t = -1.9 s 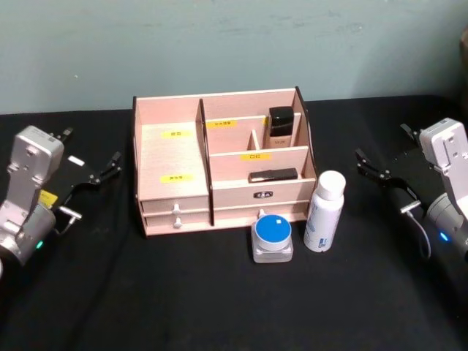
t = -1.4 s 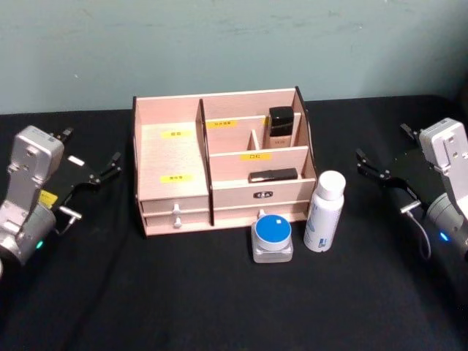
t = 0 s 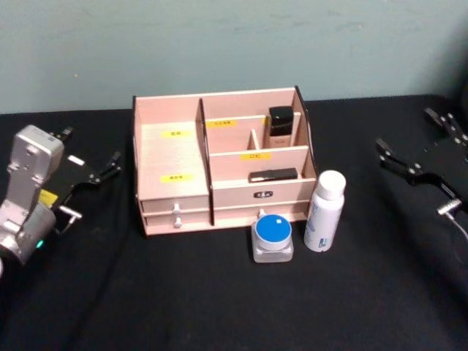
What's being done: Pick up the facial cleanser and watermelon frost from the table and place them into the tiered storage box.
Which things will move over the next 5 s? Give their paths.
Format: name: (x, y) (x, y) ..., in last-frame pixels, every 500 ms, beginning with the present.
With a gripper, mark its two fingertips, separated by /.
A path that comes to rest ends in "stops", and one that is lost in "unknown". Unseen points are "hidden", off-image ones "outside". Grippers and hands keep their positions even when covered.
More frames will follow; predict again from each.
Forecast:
white bottle: (325, 211) (325, 211) (325, 211) (325, 211) (325, 211) (325, 211) (325, 211) (325, 211) (327, 210) (328, 209) (323, 202)
robot's right gripper: (382, 143)/(428, 114) (376, 184)/(422, 150) (355, 218)/(395, 183) (342, 230)/(379, 198) (328, 228)/(362, 197) (314, 219)/(348, 188) (306, 208)/(339, 179) (302, 208)/(334, 179) (306, 203)/(330, 181) (308, 201)/(328, 183) (304, 197)/(324, 177)

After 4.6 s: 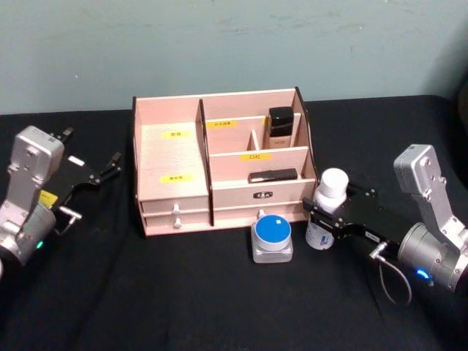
white bottle: (328, 209) (322, 200) (297, 159) (263, 125) (245, 110) (237, 109) (236, 115) (235, 124) (236, 136) (225, 129) (228, 130)
robot's right gripper: (308, 201)/(328, 183) (302, 194)/(322, 174) (274, 157)/(295, 131) (238, 119)/(258, 95) (222, 104)/(242, 81) (217, 98)/(237, 77) (216, 103)/(235, 82) (215, 116)/(233, 96) (217, 131)/(235, 111) (215, 135)/(236, 112) (214, 136)/(243, 104)

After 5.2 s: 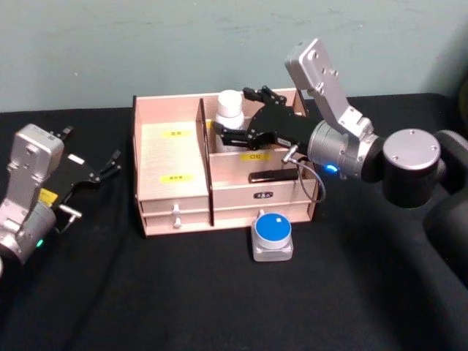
robot's right gripper: (217, 129)/(246, 96) (241, 127)/(272, 89) (264, 187)/(298, 147) (285, 243)/(320, 208) (266, 249)/(300, 217) (258, 246)/(291, 215) (255, 245)/(288, 214) (254, 250)/(287, 219) (255, 249)/(285, 220) (257, 246)/(283, 221) (258, 245)/(282, 223)

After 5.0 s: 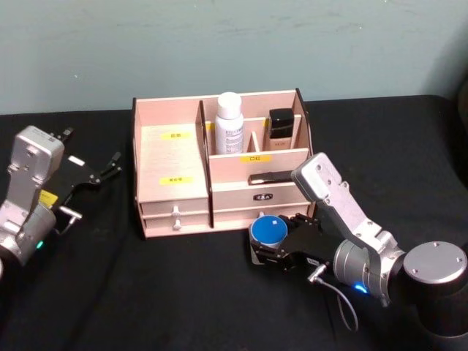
clear jar with blue lid: (268, 240) (268, 240) (267, 239) (241, 216) (216, 193) (198, 174) (180, 155) (173, 148) (169, 149) (169, 151) (170, 153)
robot's right gripper: (258, 245)/(282, 223) (258, 245)/(282, 223) (256, 244)/(280, 222) (249, 233)/(273, 210) (202, 198)/(227, 170) (187, 178)/(212, 151) (169, 161)/(194, 136) (161, 154)/(186, 131) (156, 154)/(181, 131) (158, 157)/(183, 134) (156, 160)/(186, 133)

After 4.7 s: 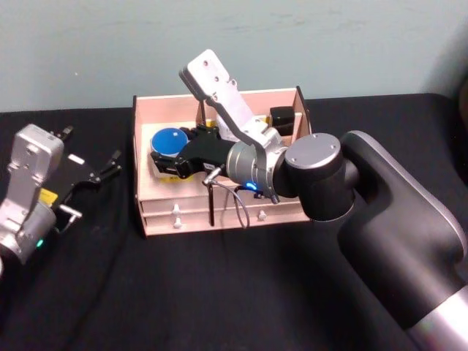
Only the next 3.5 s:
robot's right gripper: (159, 157)/(183, 135) (155, 160)/(189, 130) (163, 128)/(200, 93) (263, 113)/(308, 84) (313, 124)/(359, 101) (328, 132)/(374, 112) (332, 137)/(377, 118) (332, 138)/(377, 118)

